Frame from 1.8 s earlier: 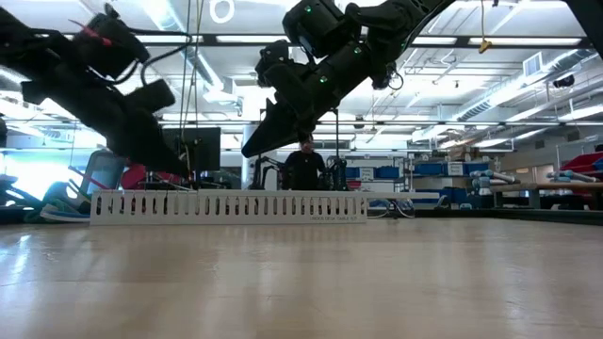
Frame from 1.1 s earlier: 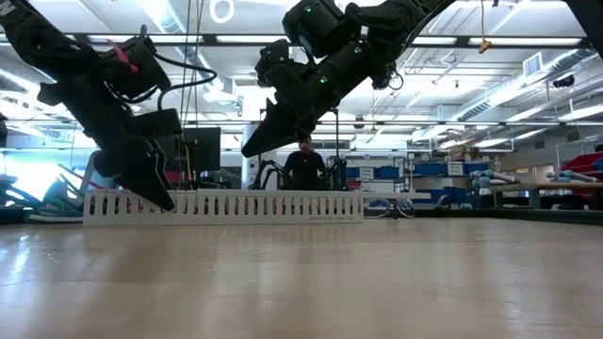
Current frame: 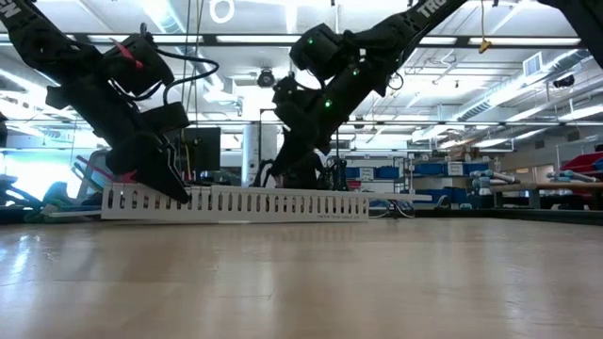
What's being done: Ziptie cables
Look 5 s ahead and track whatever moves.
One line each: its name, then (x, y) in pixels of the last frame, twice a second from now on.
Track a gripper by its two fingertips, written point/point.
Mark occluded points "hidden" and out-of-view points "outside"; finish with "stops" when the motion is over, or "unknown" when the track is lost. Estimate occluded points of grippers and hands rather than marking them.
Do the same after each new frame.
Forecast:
white cable duct cover: (319, 193) (306, 193) (303, 193) (298, 193) stops
bundle of coloured cables: (87, 197) (95, 203) (98, 205) (93, 206) (93, 206) (94, 206) (94, 206) (95, 206) (95, 207) (96, 207) (101, 207)
robot's left gripper: (189, 198)/(187, 201) (194, 201)/(193, 204) (193, 205)/(192, 211) (196, 189)/(194, 194) (179, 157)/(178, 154) (164, 187)/(164, 188) (163, 211)/(162, 215) (170, 213)/(168, 218) (171, 212)/(169, 217) (174, 211)/(172, 215) (177, 210)/(175, 215)
robot's right gripper: (272, 173)/(272, 173) (221, 186)/(221, 186) (221, 167)/(221, 167) (223, 169)/(223, 169) (225, 173)/(225, 173) (223, 171)/(223, 171) (222, 171)/(222, 171) (223, 172)/(223, 172) (224, 172)/(224, 172) (213, 198)/(213, 198) (215, 142)/(215, 142)

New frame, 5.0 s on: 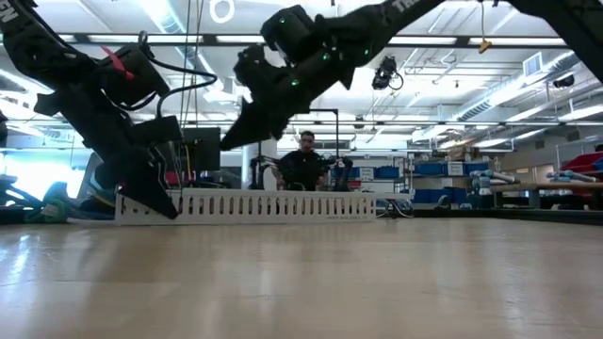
white cable duct cover: (296, 193) (296, 193) (296, 193) (296, 193) (296, 193) (296, 193) (296, 193) (296, 193) (289, 193) stops
robot's left gripper: (177, 210)/(175, 215) (179, 210)/(176, 214) (166, 179)/(163, 177) (145, 189)/(144, 189) (145, 196)/(145, 197) (154, 193)/(152, 197) (163, 209)/(163, 216) (165, 211)/(165, 216) (168, 209)/(168, 214) (167, 209)/(166, 216) (164, 198)/(160, 204)
robot's right gripper: (215, 142)/(215, 142) (235, 146)/(235, 146) (291, 159)/(291, 159) (291, 162)/(291, 162) (286, 167)/(286, 167) (284, 164)/(284, 164) (281, 163)/(281, 163) (294, 175)/(294, 175) (251, 199)/(251, 199) (233, 133)/(233, 133) (240, 134)/(240, 134)

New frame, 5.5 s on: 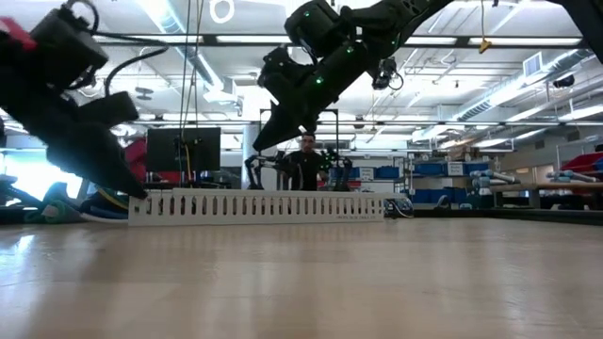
white cable duct cover: (287, 193) (287, 193) (287, 193) (274, 192) (266, 192) (263, 192) (259, 192) stops
robot's left gripper: (144, 194)/(142, 197) (145, 204)/(143, 205) (143, 209)/(142, 211) (142, 209)/(142, 211) (142, 210)/(142, 212) (142, 210)/(141, 212) (143, 210)/(142, 212) (142, 210)/(142, 212) (141, 213)/(139, 214) (128, 184)/(125, 184) (189, 88)/(185, 72)
robot's right gripper: (255, 146)/(255, 146) (262, 161)/(262, 161) (275, 173)/(275, 173) (293, 179)/(293, 179) (235, 161)/(235, 161) (260, 188)/(260, 188) (273, 179)/(273, 179) (259, 183)/(259, 183) (255, 165)/(255, 165) (292, 144)/(292, 144) (355, 126)/(355, 126)

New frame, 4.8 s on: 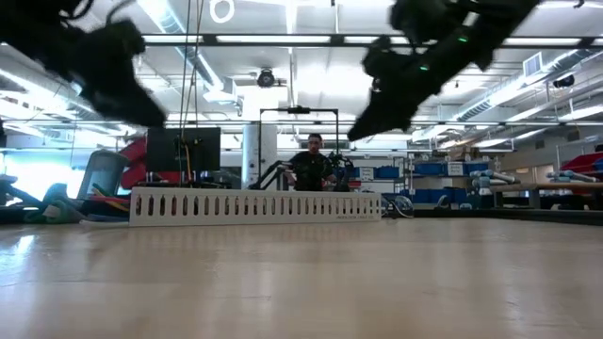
robot's left gripper: (160, 136)/(161, 127) (185, 98)/(177, 82) (172, 96)/(166, 83) (160, 94)/(153, 79) (160, 97)/(155, 82) (157, 104)/(152, 90) (157, 91)/(140, 73) (159, 87)/(142, 69) (164, 93)/(154, 80) (164, 90)/(157, 77) (164, 83)/(157, 68)
robot's right gripper: (342, 135)/(342, 135) (369, 121)/(369, 121) (408, 114)/(408, 114) (425, 121)/(425, 121) (458, 117)/(458, 117) (475, 94)/(475, 94) (482, 91)/(482, 91) (488, 82)/(488, 82) (476, 90)/(476, 90) stops

